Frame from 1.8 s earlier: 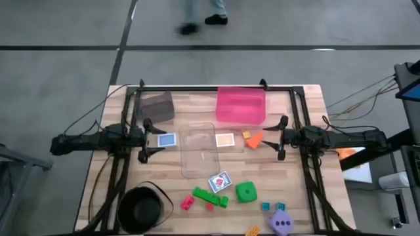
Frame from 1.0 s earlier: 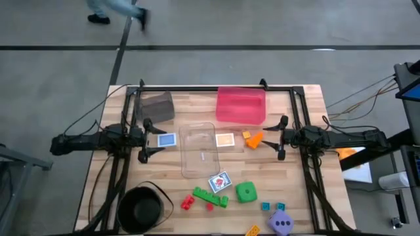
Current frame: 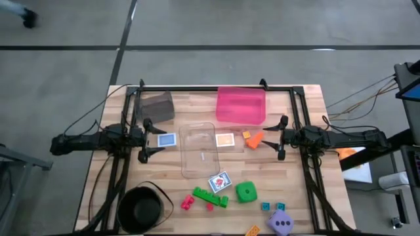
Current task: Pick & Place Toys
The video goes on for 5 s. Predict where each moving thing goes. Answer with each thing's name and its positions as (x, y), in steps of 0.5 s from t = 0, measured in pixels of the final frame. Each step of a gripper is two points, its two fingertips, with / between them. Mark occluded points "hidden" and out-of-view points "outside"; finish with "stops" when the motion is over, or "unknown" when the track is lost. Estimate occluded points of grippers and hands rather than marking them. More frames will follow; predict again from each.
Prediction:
robot's left gripper: (167, 133)/(165, 148) (167, 133)/(165, 148) (167, 133)/(165, 148) (167, 133)/(165, 148) (166, 133)/(165, 148) (166, 127)/(166, 142) (168, 126)/(170, 142) stops
robot's right gripper: (261, 141)/(262, 131) (261, 141)/(262, 131) (261, 141)/(262, 131) (261, 141)/(262, 130) (261, 145)/(261, 134) (255, 150)/(254, 134) (248, 164)/(244, 149) (253, 183)/(247, 167) (251, 197)/(245, 180) (250, 198)/(245, 181) (251, 201)/(247, 184)

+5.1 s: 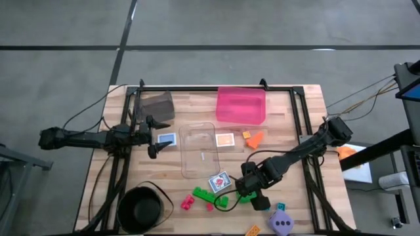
green die: (246, 192) (246, 192) (246, 193) (246, 194) (245, 195) (244, 197) (244, 196) (244, 192) (243, 187) (240, 186) (240, 178)
robot's right gripper: (251, 201)/(246, 184) (250, 202)/(245, 185) (249, 202)/(244, 185) (246, 201)/(242, 185) (242, 196)/(241, 189) (242, 194)/(242, 191) (239, 194)/(238, 192) (241, 195)/(241, 194) (243, 188)/(243, 188) (241, 187)/(241, 187) (246, 177)/(246, 177)

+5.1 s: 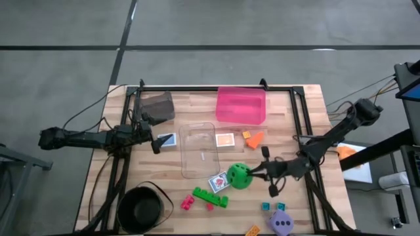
green die: (240, 176) (233, 153) (220, 151) (212, 153) (220, 154) (225, 156) (227, 158) (226, 157) (228, 160) (224, 158) (213, 155)
clear plastic container: (199, 150) (199, 150) (199, 150) (196, 150) (190, 154) stops
robot's right gripper: (247, 174)/(247, 174) (242, 153)/(242, 152) (220, 146)/(220, 146) (202, 150)/(202, 150) (205, 149)/(204, 143) (218, 161)/(217, 150) (227, 167)/(226, 156) (226, 164)/(226, 158) (228, 164)/(227, 162) (228, 163)/(228, 161) (205, 159)/(205, 157)

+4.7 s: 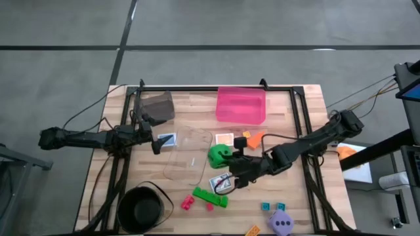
green die: (220, 156) (208, 155) (197, 154) (190, 155) (190, 159) stops
small teal block: (265, 206) (265, 206) (265, 206) (265, 206) (265, 206) (265, 206) (265, 206) (265, 206) (265, 206) (265, 206) (259, 199)
robot's left gripper: (167, 121)/(172, 136) (167, 121)/(172, 136) (167, 121)/(172, 136) (167, 121)/(172, 136) (167, 122)/(172, 136) (171, 129)/(172, 145) (172, 135)/(168, 152) stops
robot's right gripper: (221, 160)/(221, 159) (200, 154)/(200, 153) (192, 156)/(192, 155) (194, 157)/(193, 153) (191, 165)/(189, 153) (194, 180)/(189, 167) (217, 184)/(213, 171) (240, 197)/(236, 184) (260, 209)/(258, 202) (278, 223)/(278, 223) (281, 224)/(281, 224)

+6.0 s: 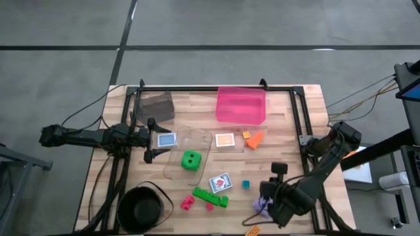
purple die: (265, 207) (263, 208) (263, 205) (264, 204) (264, 203) (256, 197) (234, 199) (211, 202) (198, 173) (195, 144) (196, 136)
robot's right gripper: (266, 183)/(266, 182) (265, 200)/(266, 190) (263, 218)/(265, 200) (266, 212)/(267, 197) (266, 209)/(266, 202) (260, 201)/(260, 198) (239, 204)/(239, 203) (220, 207)/(220, 206) (208, 169)/(208, 169) (205, 139)/(205, 139) (206, 137)/(206, 137)

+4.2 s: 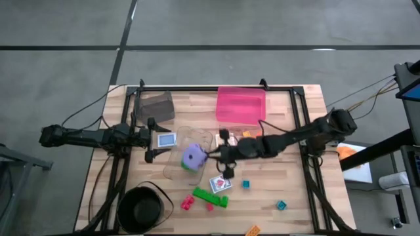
purple die: (194, 157) (196, 135) (196, 136) (196, 138) (200, 140) stops
robot's left gripper: (171, 132)/(171, 149) (171, 132)/(171, 150) (171, 132)/(171, 150) (171, 133)/(171, 150) (171, 133)/(171, 150) (171, 133)/(171, 149) (169, 126)/(173, 142) (166, 127)/(170, 143) (163, 130)/(166, 145) (163, 132)/(165, 145) (164, 138)/(164, 139)
robot's right gripper: (205, 155)/(205, 155) (206, 136)/(206, 136) (206, 137)/(206, 137) (205, 140)/(206, 131) (199, 151)/(198, 138) (219, 156)/(219, 142) (237, 154)/(237, 141) (237, 157)/(236, 144) stops

